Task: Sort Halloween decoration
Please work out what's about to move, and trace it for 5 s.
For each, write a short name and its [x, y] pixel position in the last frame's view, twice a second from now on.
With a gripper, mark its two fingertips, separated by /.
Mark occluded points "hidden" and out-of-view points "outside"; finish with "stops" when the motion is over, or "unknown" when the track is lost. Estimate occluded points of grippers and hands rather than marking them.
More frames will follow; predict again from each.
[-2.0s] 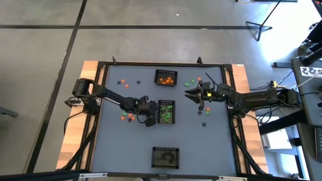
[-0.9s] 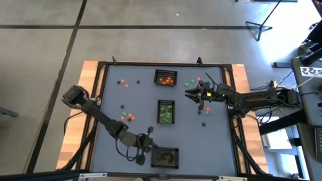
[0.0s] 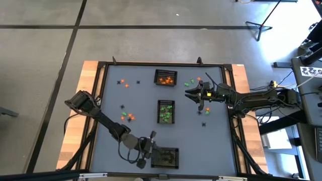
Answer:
orange toy pumpkin: [127, 86] hidden hidden hidden hidden hidden hidden hidden hidden [165, 78] [165, 81]
robot's left gripper: [164, 153]/[162, 157] [146, 99]/[147, 102] [124, 81]/[126, 84] [124, 80]/[129, 84] [126, 85]/[130, 88] [127, 88]/[129, 90] [131, 87]/[131, 87] [156, 85]/[156, 85] [165, 78]/[165, 78] [164, 77]/[165, 78] [158, 76]/[160, 78]

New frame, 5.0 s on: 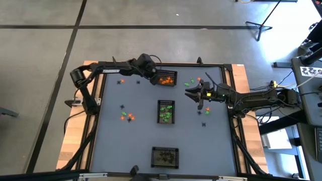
black toy spider: [138, 82] hidden hidden hidden hidden hidden [163, 114] [162, 119] [161, 123] [160, 132] [160, 146]
robot's left gripper: [158, 76]/[160, 78] [141, 81]/[143, 84] [138, 82]/[141, 84] [139, 84]/[140, 84] [146, 84]/[146, 84] [160, 105]/[160, 105] [161, 118]/[161, 118] [160, 125]/[160, 125] [159, 127]/[159, 127] [159, 127]/[159, 127] [157, 124]/[157, 128]
robot's right gripper: [185, 93]/[185, 90] [185, 94]/[185, 91] [185, 93]/[185, 90] [185, 93]/[185, 90] [185, 94]/[185, 91] [185, 103]/[184, 99] [175, 120]/[173, 113] [162, 128]/[159, 119] [161, 131]/[158, 123] [160, 127]/[160, 127] [162, 133]/[162, 133]

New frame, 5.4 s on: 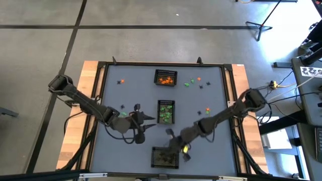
robot's left gripper: [155, 119]/[156, 124] [147, 124]/[148, 128] [146, 121]/[147, 125] [131, 111]/[133, 113] [124, 108]/[127, 111] [124, 113]/[126, 115] [123, 112]/[126, 114] [124, 112]/[124, 112] [131, 106]/[131, 106] [130, 110]/[130, 110] [125, 112]/[127, 114]
robot's right gripper: [165, 154]/[165, 153] [165, 163]/[164, 161] [164, 160]/[160, 153] [170, 155]/[165, 147] [178, 143]/[175, 134] [184, 139]/[181, 130] stops

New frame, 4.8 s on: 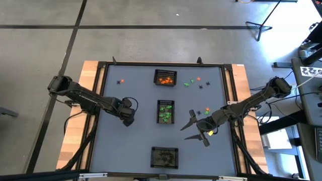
robot's left gripper: [125, 113]/[125, 113] [125, 113]/[128, 116] [124, 113]/[127, 116] [130, 113]/[130, 113] [158, 114]/[158, 114] [148, 111]/[149, 113] [146, 111]/[147, 116] [147, 111]/[148, 111] [167, 113]/[167, 114] [168, 111]/[169, 115] [158, 108]/[158, 111]
robot's right gripper: [184, 139]/[181, 130] [184, 138]/[180, 130] [184, 138]/[180, 130] [184, 138]/[181, 130] [183, 137]/[180, 128] [183, 137]/[180, 128] [183, 137]/[180, 128] [183, 137]/[181, 129] [183, 136]/[180, 127] [182, 133]/[180, 125] [184, 129]/[183, 122]

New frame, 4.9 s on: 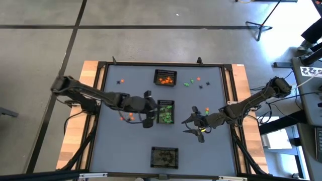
robot's left gripper: [162, 108]/[163, 112] [149, 107]/[149, 110] stops
robot's right gripper: [183, 131]/[182, 123] [193, 120]/[195, 113] [202, 126]/[205, 121] [203, 125]/[205, 121] [202, 122]/[202, 122] [197, 127]/[197, 127] [207, 135]/[208, 135] [208, 137]/[208, 137] [215, 149]/[215, 142] [216, 148]/[216, 141] [215, 143]/[215, 143]

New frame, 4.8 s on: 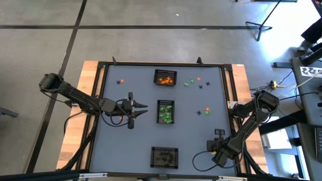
robot's right gripper: [215, 146]/[215, 143] [214, 143]/[214, 142] [207, 150]/[207, 143] [206, 146]/[206, 142] [204, 142]/[204, 142] [188, 146]/[188, 146] [173, 159]/[173, 159] [172, 155]/[170, 148] [191, 126]/[191, 121] [206, 115]/[207, 111] [205, 117]/[208, 110]

